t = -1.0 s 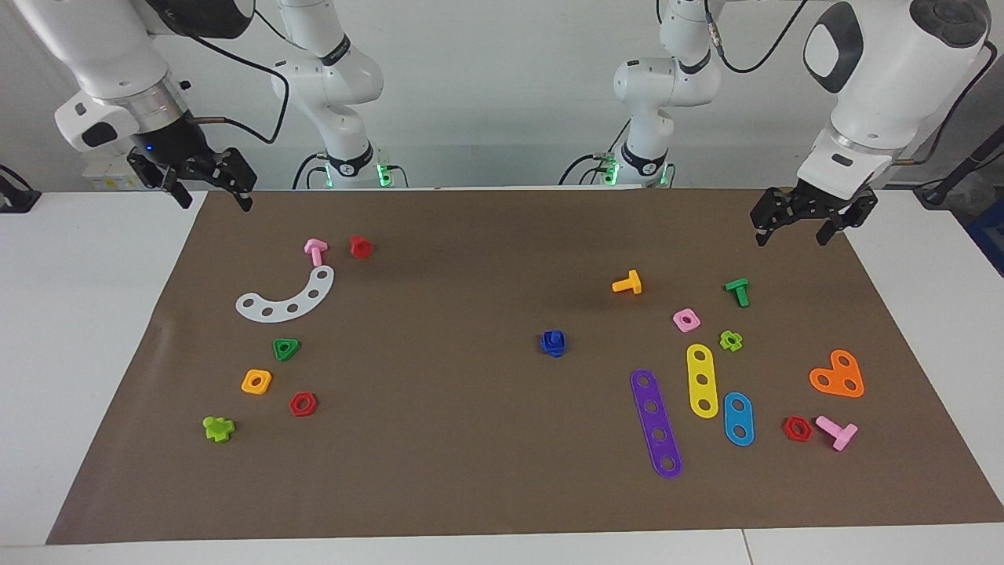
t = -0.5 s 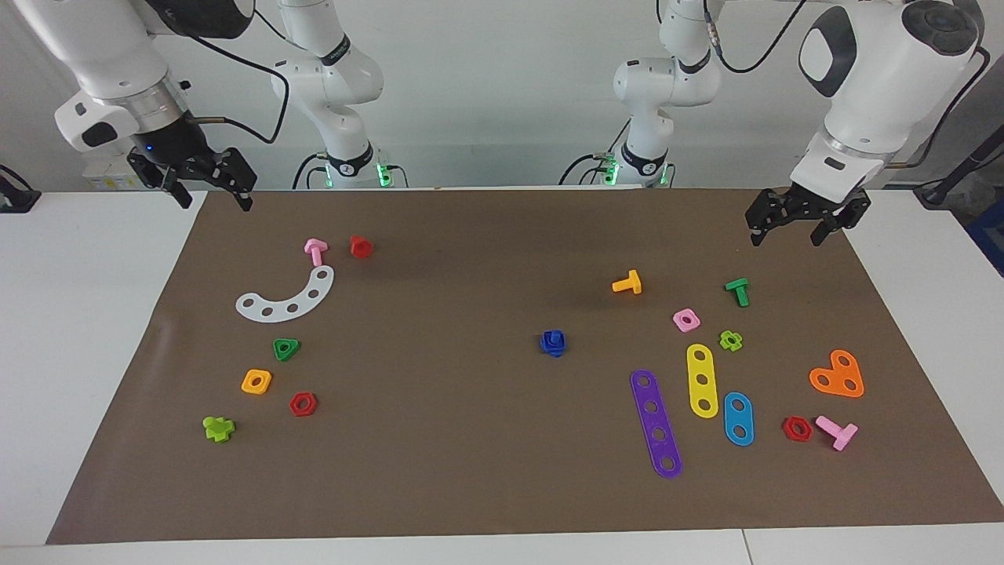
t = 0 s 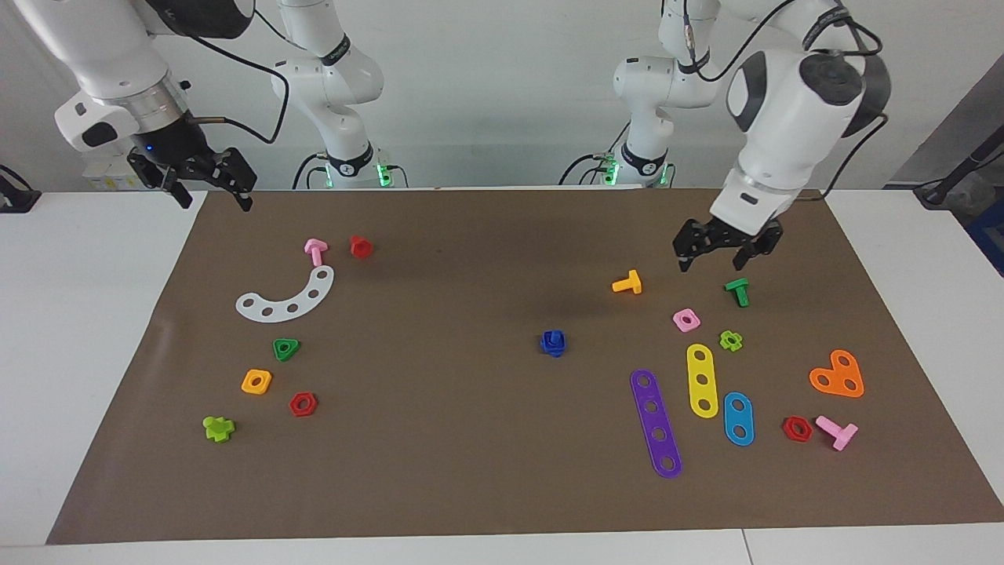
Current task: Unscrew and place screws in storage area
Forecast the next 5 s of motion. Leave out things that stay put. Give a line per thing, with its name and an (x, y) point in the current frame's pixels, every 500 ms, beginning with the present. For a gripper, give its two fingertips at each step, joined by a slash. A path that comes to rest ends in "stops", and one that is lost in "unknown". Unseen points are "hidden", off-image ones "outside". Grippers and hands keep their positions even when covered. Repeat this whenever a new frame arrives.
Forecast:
blue square nut: (552, 339) (552, 339) (552, 339) (552, 339) (553, 339) (556, 338) (561, 333) (607, 337) (647, 340) (641, 334) (640, 333)
robot's left gripper: (683, 269)/(733, 267) (585, 324)/(629, 322) (540, 347)/(580, 346) (533, 341)/(568, 342) (539, 343)/(570, 344) (546, 342)/(566, 343) (546, 335)/(567, 335) (600, 343)/(623, 341) (637, 339)/(658, 338) (628, 334)/(664, 332) (670, 317)/(713, 313)
robot's right gripper: (189, 203)/(245, 206) (189, 204)/(245, 206) (190, 204)/(246, 207) (191, 204)/(246, 207) (192, 204)/(247, 206) (191, 203)/(247, 205) (192, 203)/(248, 206) (188, 209)/(244, 211) (223, 217)/(280, 218) (400, 281)/(452, 284) (503, 321)/(548, 320)

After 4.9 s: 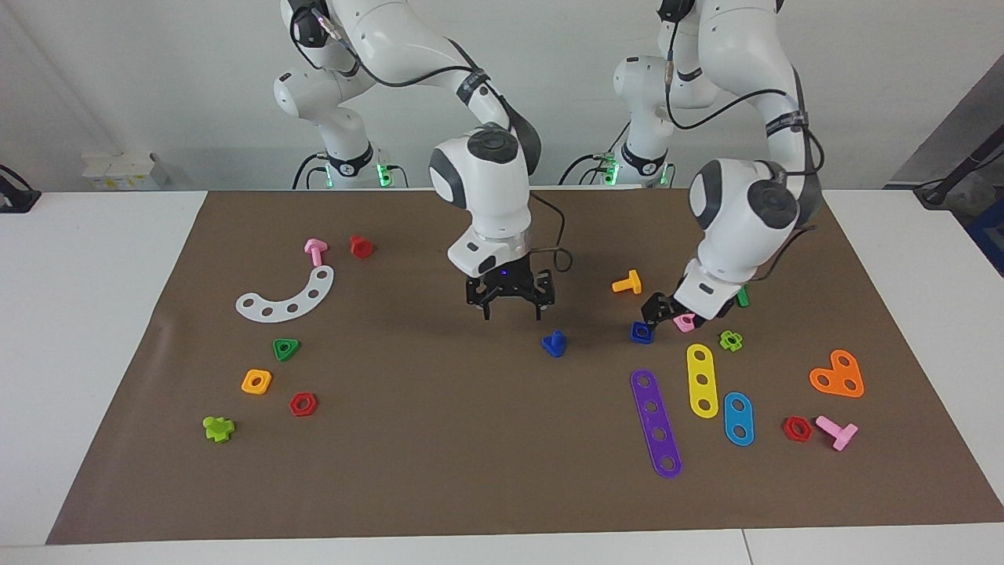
blue triangle-head screw: (554, 344) (554, 344) (554, 344) (554, 344) (554, 345) (447, 355) (366, 362) (335, 360) stops
robot's left gripper: (652, 327)/(695, 324) (735, 264)/(784, 256) (762, 238)/(812, 232) (760, 240)/(810, 235) (760, 244)/(810, 239) (763, 248)/(813, 243) (766, 250)/(817, 245) (773, 250)/(825, 246) stops
robot's right gripper: (490, 318)/(537, 318) (533, 339)/(575, 335) (547, 341)/(569, 339) (546, 344)/(567, 341) (551, 346)/(560, 345) (442, 353)/(452, 353) (343, 365)/(353, 366) (320, 359)/(329, 359) (316, 358)/(327, 358) (289, 342)/(334, 342) (236, 252)/(290, 255)

